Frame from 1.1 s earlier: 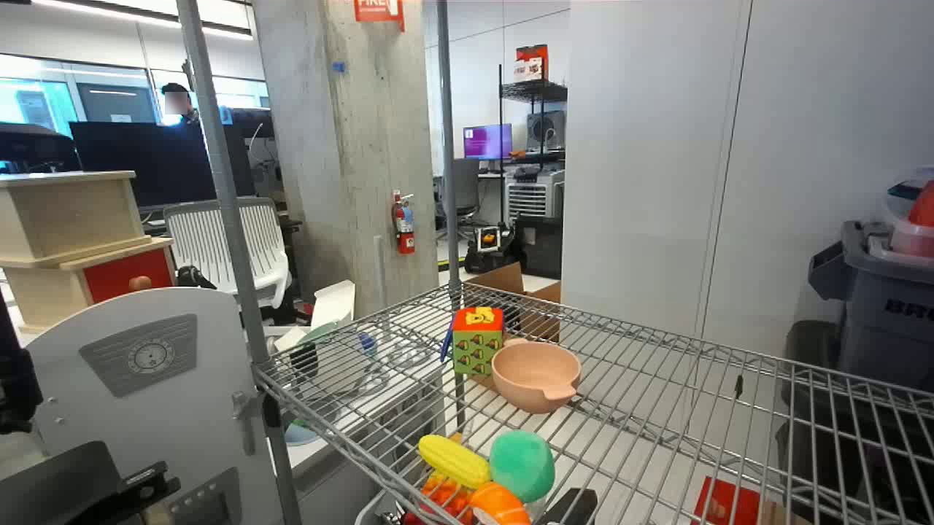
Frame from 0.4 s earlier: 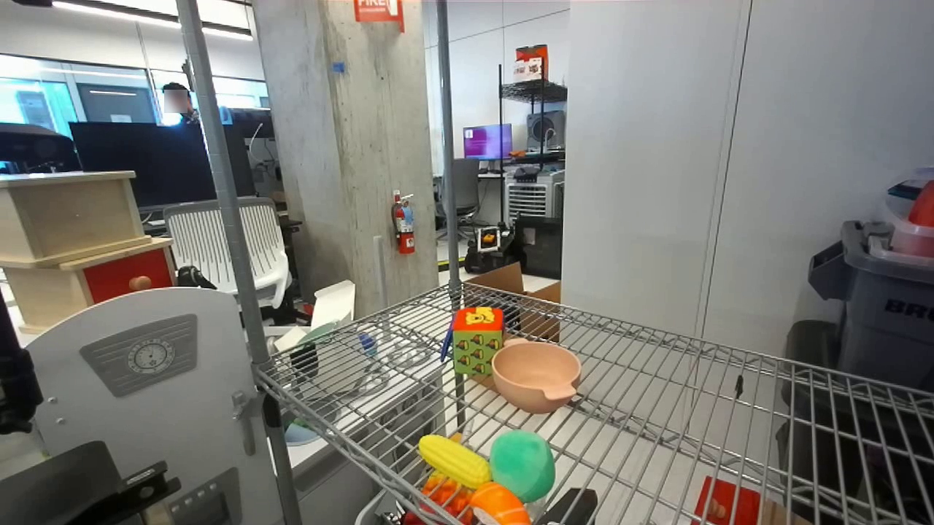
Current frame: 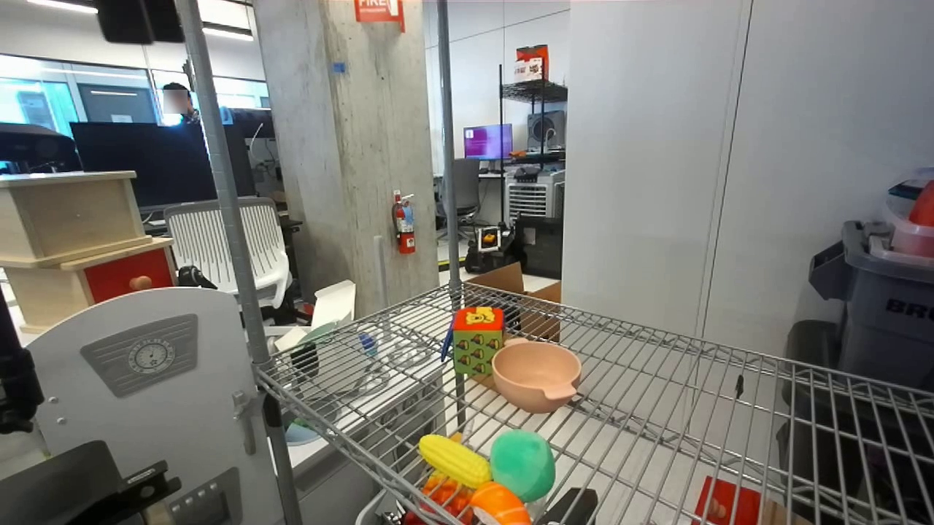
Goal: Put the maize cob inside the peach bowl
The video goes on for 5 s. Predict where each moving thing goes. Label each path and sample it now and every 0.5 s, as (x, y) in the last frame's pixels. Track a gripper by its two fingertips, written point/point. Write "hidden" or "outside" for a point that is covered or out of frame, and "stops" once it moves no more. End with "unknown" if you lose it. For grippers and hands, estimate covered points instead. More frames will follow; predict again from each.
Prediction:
yellow maize cob: (454, 461) (454, 461) (454, 461) (454, 461) (454, 461) (454, 461) (455, 460) (464, 452) (459, 423) (446, 315) (518, 225)
gripper: (138, 40)/(172, 41) (347, 220)/(372, 185) (426, 322)/(460, 286) (417, 380)/(460, 353) (435, 414)/(478, 395) (428, 451)/(473, 434) (429, 454)/(473, 439) (443, 460)/(465, 452) (436, 440)/(452, 434) (426, 327)/(440, 320) (531, 210)/(541, 206)

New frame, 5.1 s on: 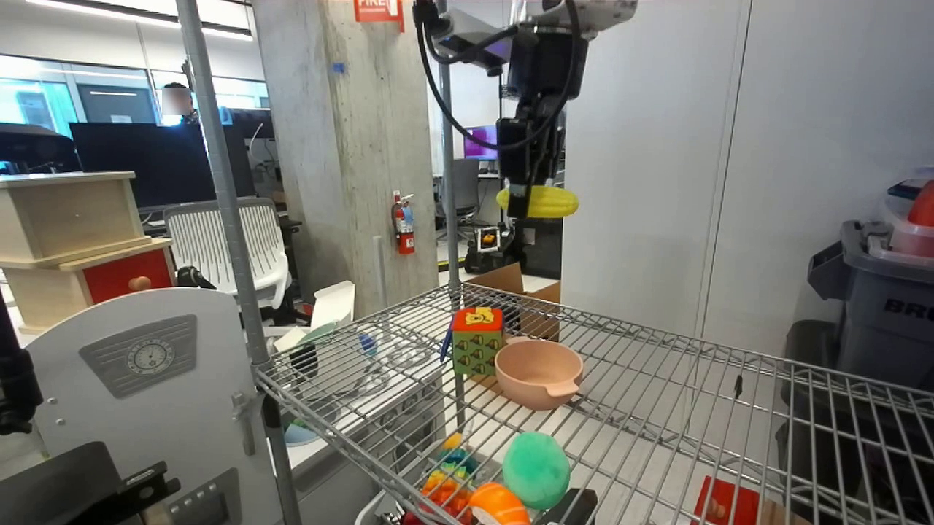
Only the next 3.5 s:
yellow maize cob: (537, 201) (501, 241) (466, 281) (501, 283) (533, 314) (535, 337) (538, 359) (540, 375)
gripper: (522, 217)/(532, 213) (460, 286)/(470, 284) (443, 286)/(454, 287) (482, 286)/(494, 286) (511, 319)/(525, 318) (508, 326)/(522, 324) (503, 316)/(532, 311) (492, 298)/(525, 291)

